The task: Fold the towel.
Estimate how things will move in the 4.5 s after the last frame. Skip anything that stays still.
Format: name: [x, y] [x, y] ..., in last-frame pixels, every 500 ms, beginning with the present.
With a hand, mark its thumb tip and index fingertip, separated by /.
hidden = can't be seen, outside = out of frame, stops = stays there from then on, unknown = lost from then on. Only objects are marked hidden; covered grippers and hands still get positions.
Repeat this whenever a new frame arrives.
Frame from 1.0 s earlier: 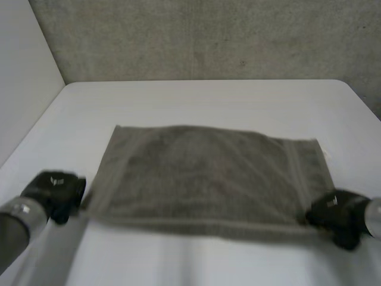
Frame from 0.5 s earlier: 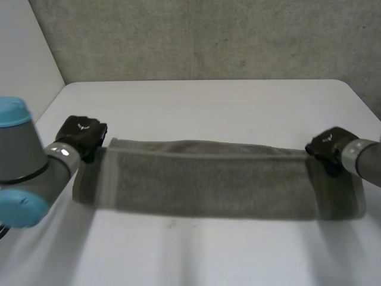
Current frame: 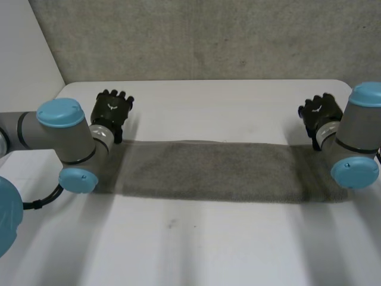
gray towel: [218, 171] [218, 171] [229, 171] [228, 171] [214, 179] [215, 184] [194, 189] [189, 190] stops
left robot hand: [118, 141]/[131, 99] [111, 151]/[119, 94] [122, 162]/[123, 105] [114, 156]/[113, 97] [127, 159]/[130, 100] [160, 196]/[169, 142] [109, 153]/[107, 90] [115, 156]/[114, 92] [140, 175]/[145, 115] [155, 187]/[163, 129]
right robot hand: [316, 148]/[301, 110] [335, 198]/[314, 154] [358, 179]/[350, 163] [244, 148]/[230, 132] [205, 176]/[183, 143] [267, 192]/[252, 167] [180, 220]/[165, 199] [181, 209]/[166, 182] [215, 187]/[202, 151] [236, 175]/[223, 133]

